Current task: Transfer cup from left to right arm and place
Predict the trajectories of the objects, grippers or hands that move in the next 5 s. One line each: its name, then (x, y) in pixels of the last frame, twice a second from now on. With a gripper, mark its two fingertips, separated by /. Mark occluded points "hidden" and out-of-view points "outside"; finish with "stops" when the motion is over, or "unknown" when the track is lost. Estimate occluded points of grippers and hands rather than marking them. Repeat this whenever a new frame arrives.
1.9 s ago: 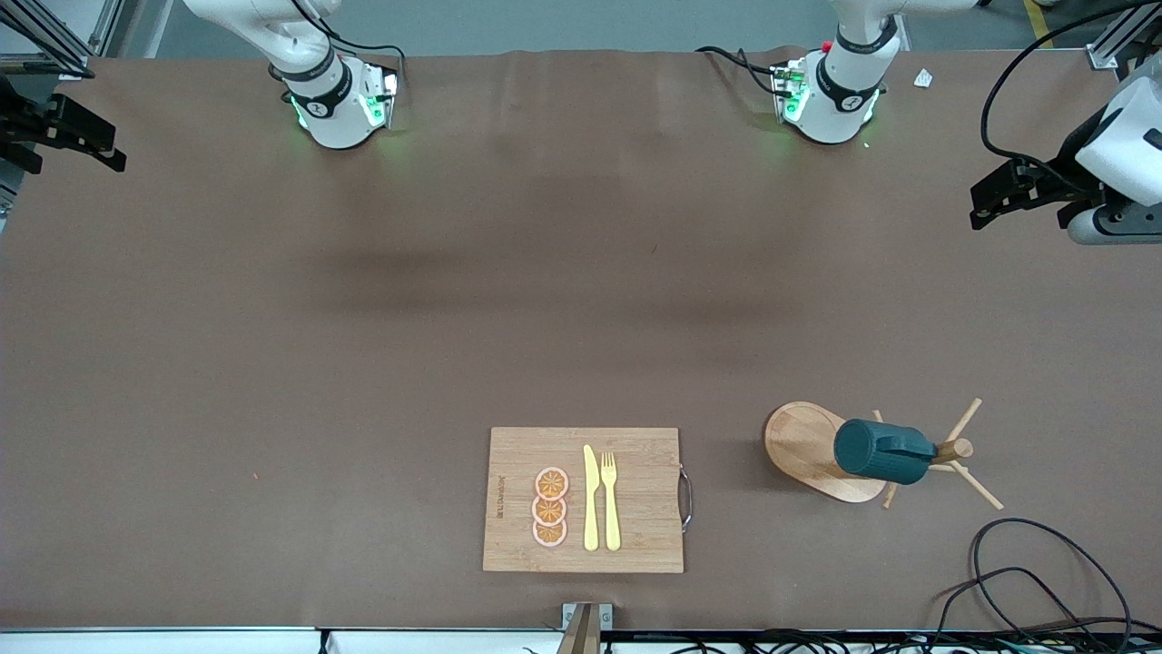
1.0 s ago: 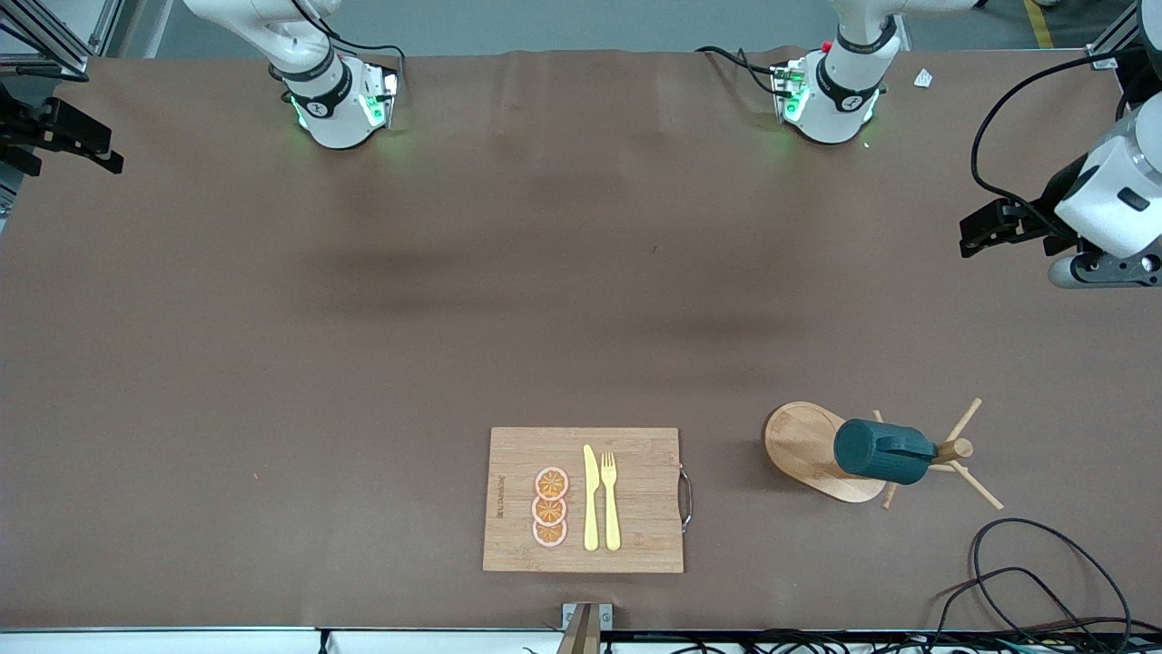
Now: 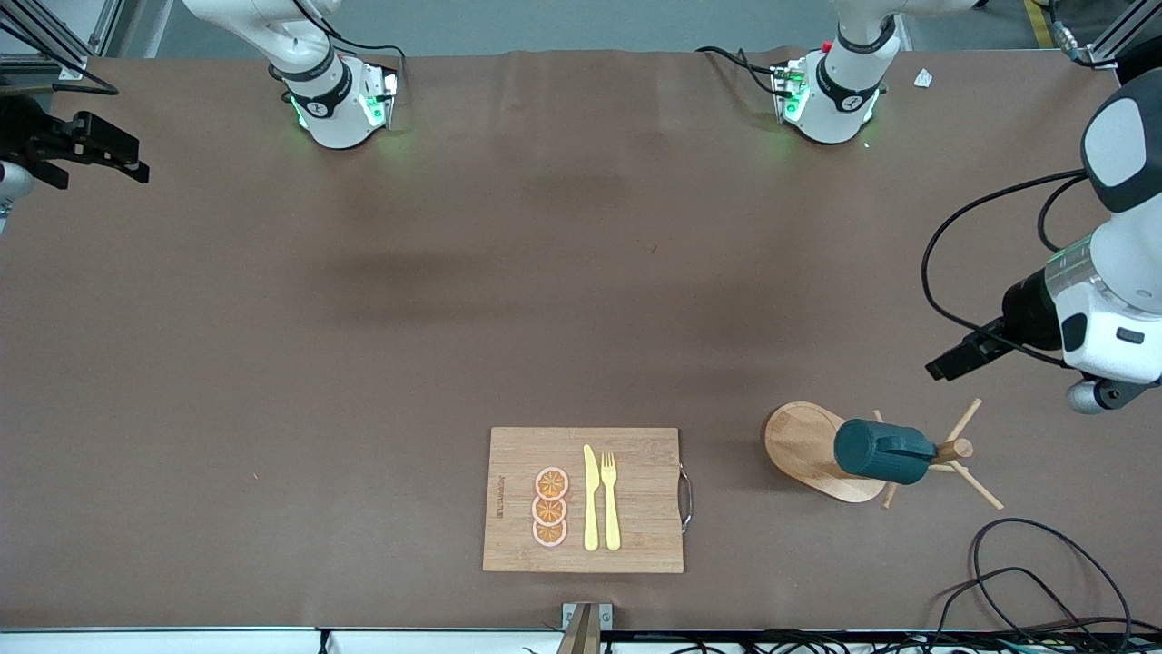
dark teal cup: (882, 451) (882, 451) (882, 451) (882, 451) (882, 451) (882, 451) (882, 450) (880, 449) (866, 447) (817, 436) (773, 424)
robot's left gripper: (933, 373)/(983, 340) (917, 415)/(940, 361) (898, 438)/(910, 381) (895, 458)/(901, 400) (901, 463)/(900, 403) (906, 470)/(897, 408) (890, 475)/(883, 415) (885, 475)/(878, 423) (872, 475)/(868, 425) (815, 461)/(823, 415) (760, 441)/(784, 401)
robot's right gripper: (70, 182)/(145, 176) (86, 190)/(160, 183) (84, 195)/(157, 188) (97, 201)/(168, 195) (95, 208)/(166, 201) (96, 233)/(167, 224) (106, 239)/(176, 231) (110, 213)/(179, 204) (106, 202)/(175, 194) (112, 205)/(181, 196) (128, 207)/(196, 196)

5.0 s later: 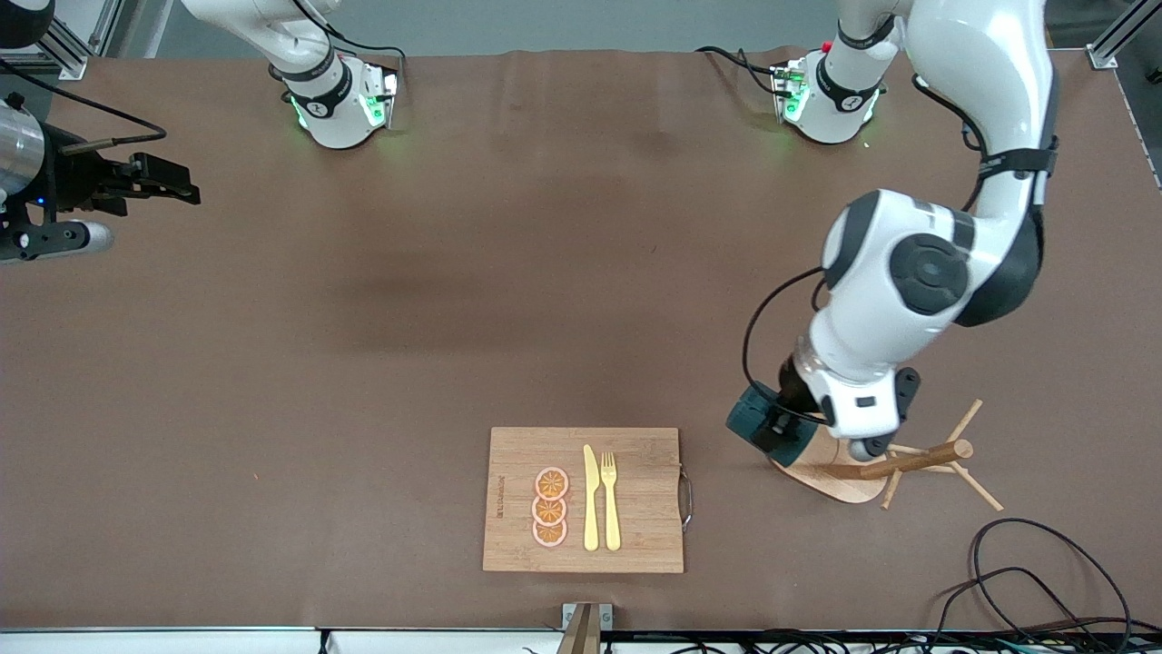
dark teal cup: (772, 423) (707, 411) (641, 396) (603, 371) (597, 347) (596, 338) stops
robot's left gripper: (757, 439)/(782, 400) (689, 421)/(729, 392) (611, 397)/(653, 375) (579, 375)/(618, 354) (578, 350)/(613, 331) (571, 342)/(612, 321) (548, 295)/(589, 271) (559, 275)/(598, 240) (660, 306)/(703, 261) (819, 352)/(871, 309) (917, 324)/(981, 290)
robot's right gripper: (128, 207)/(196, 196) (131, 209)/(198, 198) (137, 224)/(205, 211) (110, 244)/(184, 234) (102, 264)/(175, 256) (16, 253)/(96, 249) (29, 225)/(111, 216) (88, 222)/(165, 208) (109, 201)/(182, 187) (219, 203)/(292, 196) (286, 226)/(354, 219)

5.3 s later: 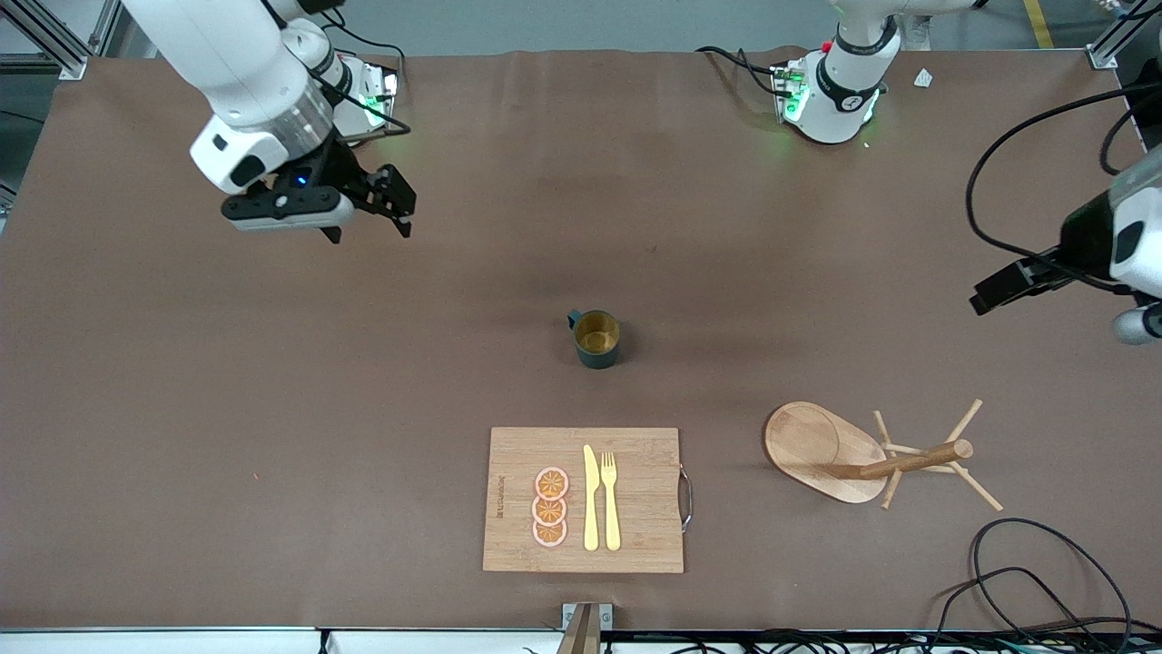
dark teal cup: (596, 338) (596, 338) (596, 338) (596, 338) (596, 338) (596, 338) (596, 341) (589, 350) (548, 354) (449, 353) (335, 350)
robot's left gripper: (975, 308)/(1042, 284) (1001, 277)/(1078, 269) (991, 249)/(1067, 243) (985, 248)/(1061, 242) (991, 248)/(1067, 242) (994, 248)/(1071, 242) stops
robot's right gripper: (338, 238)/(403, 232) (407, 295)/(467, 296) (474, 313)/(531, 314) (513, 344)/(567, 343) (538, 350)/(589, 347) (551, 343)/(598, 339) (562, 354)/(580, 353) (572, 353)/(574, 353) (525, 364)/(527, 363) (425, 370)/(427, 369) (317, 368)/(319, 366)

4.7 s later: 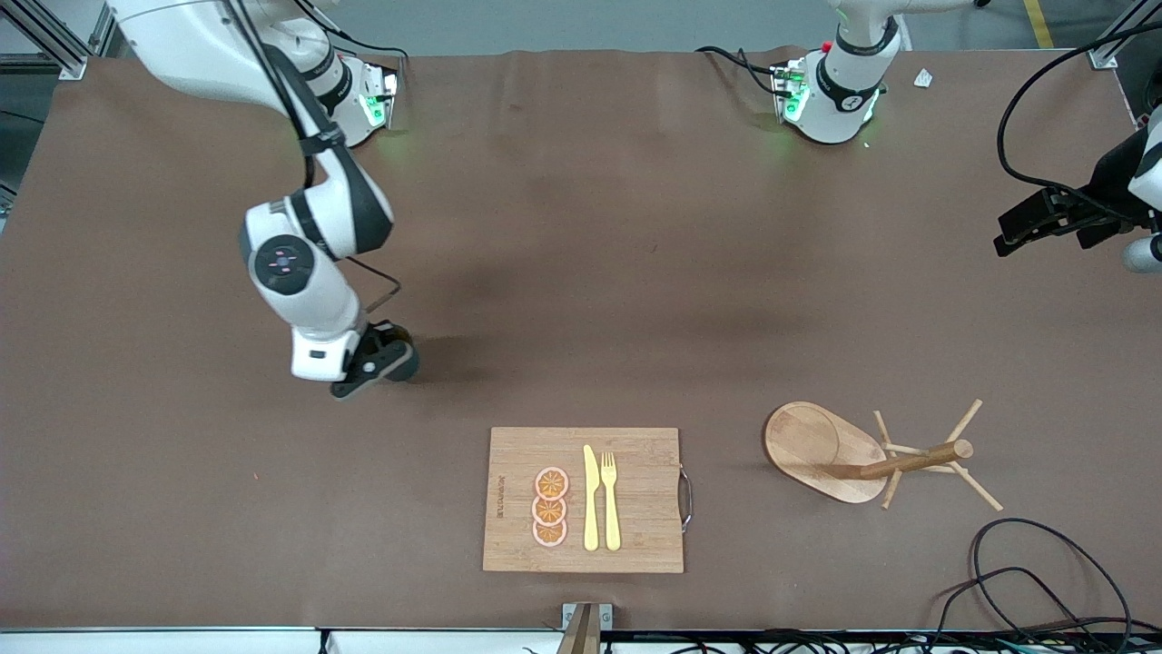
dark teal cup: (390, 352) (284, 349) (270, 351) (255, 352) (247, 352) (240, 352) stops
robot's left gripper: (1000, 250)/(1077, 243) (1002, 250)/(1078, 243) (1001, 250)/(1078, 242) (1002, 250)/(1078, 242) (1007, 251)/(1083, 242) (1009, 251)/(1085, 243) (1011, 251)/(1087, 242) (1012, 251)/(1088, 242) (994, 247)/(1070, 240) (967, 232)/(1045, 229) (971, 222)/(1050, 219)
robot's right gripper: (373, 368)/(375, 367) (264, 367)/(265, 365) (250, 366)/(251, 364) (244, 373)/(246, 371) (221, 372)/(222, 370) (224, 372)/(225, 370) (217, 390)/(232, 357) (186, 391)/(211, 343) (138, 348)/(185, 310) (143, 277)/(198, 267) (134, 235)/(194, 230)

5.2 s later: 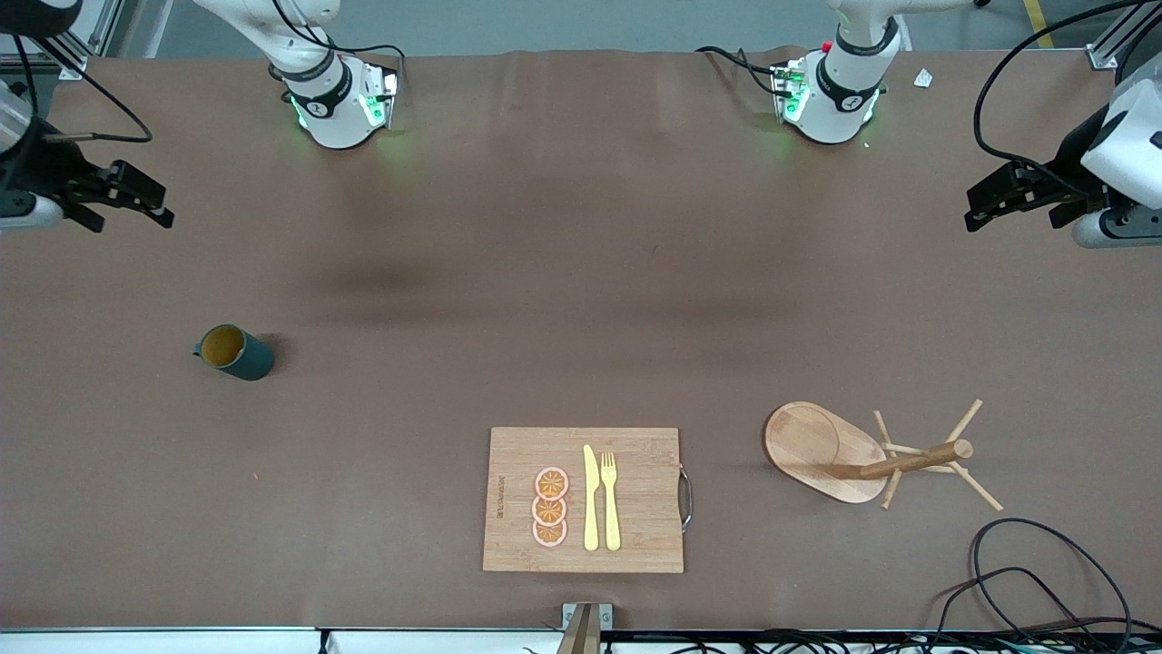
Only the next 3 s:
robot's right gripper: (103, 226)/(168, 222) (75, 201)/(143, 200) (55, 195)/(127, 194) (33, 182)/(109, 181) (36, 186)/(113, 185) (39, 185)/(119, 182) (39, 170)/(121, 166)

